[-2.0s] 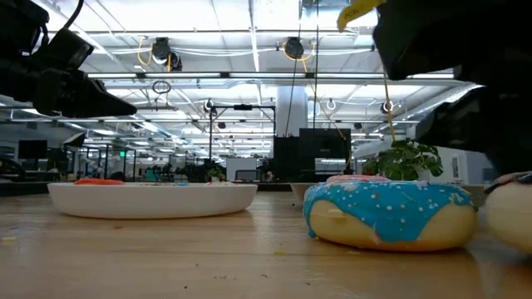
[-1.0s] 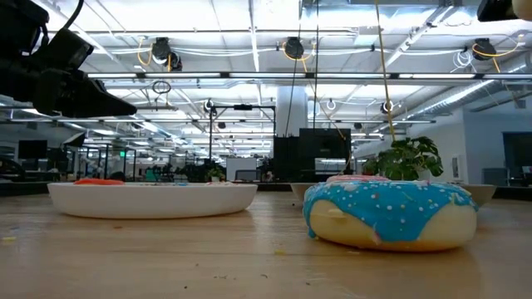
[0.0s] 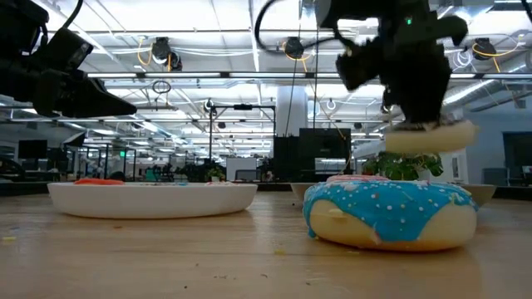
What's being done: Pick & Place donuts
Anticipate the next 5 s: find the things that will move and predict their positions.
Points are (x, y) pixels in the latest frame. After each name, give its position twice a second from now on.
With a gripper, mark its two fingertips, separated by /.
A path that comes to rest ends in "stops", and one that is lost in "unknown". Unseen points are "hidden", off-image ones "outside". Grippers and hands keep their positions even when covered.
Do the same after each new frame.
chocolate frosted donut: (431, 136) (436, 172) (426, 174) (443, 174) (455, 180) (460, 181) stops
beige plate: (393, 199) (393, 199) (393, 199) (393, 199) (402, 200) stops
robot's right gripper: (430, 144)/(430, 145) (436, 190)/(436, 190) (427, 192)/(425, 192) (444, 189)/(435, 191) (465, 184)/(449, 187) (416, 105)/(411, 123) (378, 24)/(375, 29) outside outside (277, 24)/(277, 24) (289, 107)/(287, 112)

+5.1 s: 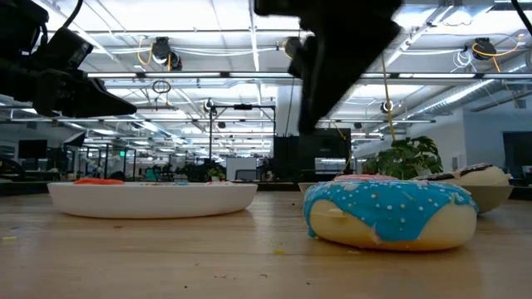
blue frosted donut: (390, 215) (390, 215) (390, 215) (380, 214) (373, 133) (372, 0) (394, 4) (382, 78) (369, 152) (368, 162) (369, 155)
robot's right gripper: (301, 125)/(296, 132) (323, 132)/(297, 150) (350, 210)/(317, 206) (366, 279)/(327, 256) (327, 178)/(326, 178) outside/(348, 2) (385, 23)/(385, 24) (357, 108)/(356, 109) (347, 182)/(346, 182) (371, 209)/(371, 209) (359, 171)/(358, 173)

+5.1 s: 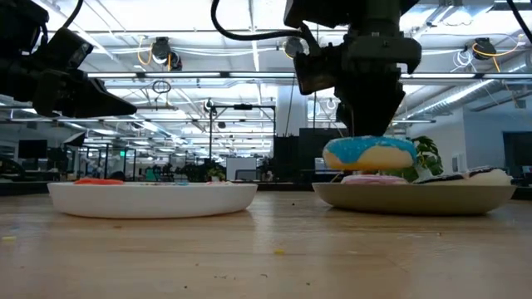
blue frosted donut: (369, 154) (391, 174) stops
robot's left gripper: (140, 111)/(139, 111) (140, 111)/(139, 111) (141, 106)/(140, 106) (144, 95)/(144, 95) (142, 81)/(142, 81) (138, 54)/(138, 54) (128, 33)/(128, 33) (114, 47)/(114, 47) (118, 62)/(118, 62) (126, 73)/(126, 73) (136, 98)/(135, 98)
robot's right gripper: (362, 172)/(360, 175) (389, 178)/(381, 180) (364, 52)/(360, 62) (414, 20)/(414, 20) (443, 24)/(443, 24) (436, 66)/(436, 66) (444, 52)/(444, 52) (452, 59)/(452, 59) (439, 75)/(439, 75) (422, 89)/(422, 89) (422, 94)/(422, 94)

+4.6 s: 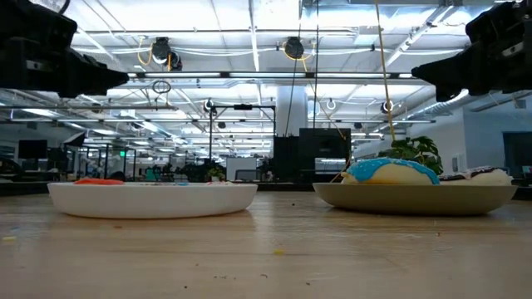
robot's left gripper: (128, 78)/(128, 78) (136, 100)/(136, 100) stops

